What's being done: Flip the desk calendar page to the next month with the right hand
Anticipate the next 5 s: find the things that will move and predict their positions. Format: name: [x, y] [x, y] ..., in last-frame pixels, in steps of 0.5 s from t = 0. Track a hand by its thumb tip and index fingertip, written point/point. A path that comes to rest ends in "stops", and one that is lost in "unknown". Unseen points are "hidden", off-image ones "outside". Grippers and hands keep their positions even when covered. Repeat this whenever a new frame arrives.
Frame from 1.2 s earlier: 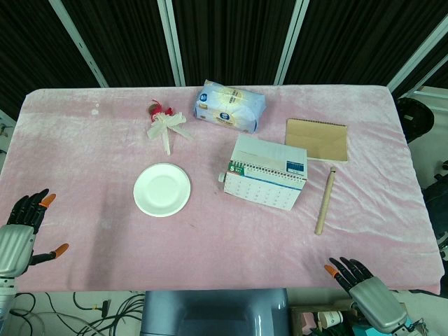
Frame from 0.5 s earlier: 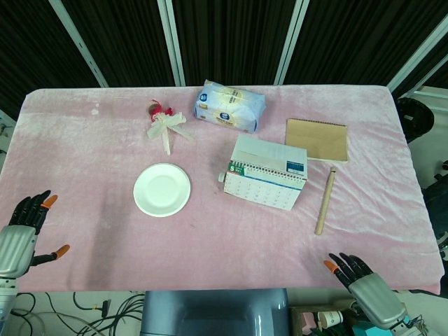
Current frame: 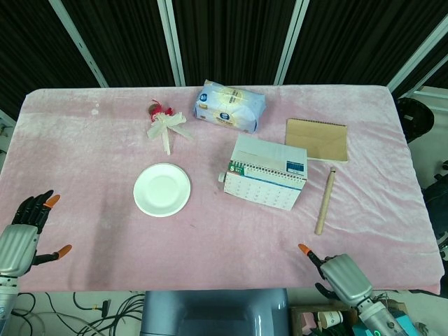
left hand: [71, 246]/[59, 195] [70, 243]/[57, 193] stops
right hand: [316, 284]/[299, 244] [295, 258]/[284, 223] [289, 248]/[283, 213] [290, 240]/[284, 206] [293, 239]/[288, 205] [295, 238]/[291, 206] [292, 237]/[287, 206] [289, 234]/[283, 208] [287, 238]/[281, 211] [283, 231]/[278, 199] [277, 216]/[274, 177]

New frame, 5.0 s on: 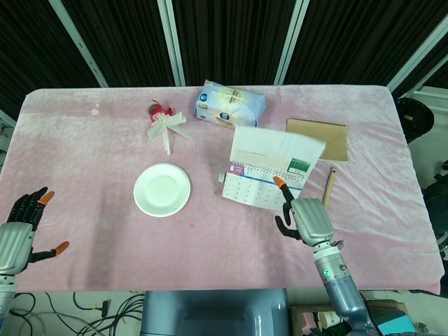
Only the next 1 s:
right hand: [277, 216]/[274, 177] [279, 201]/[277, 153] [285, 205]/[280, 154]

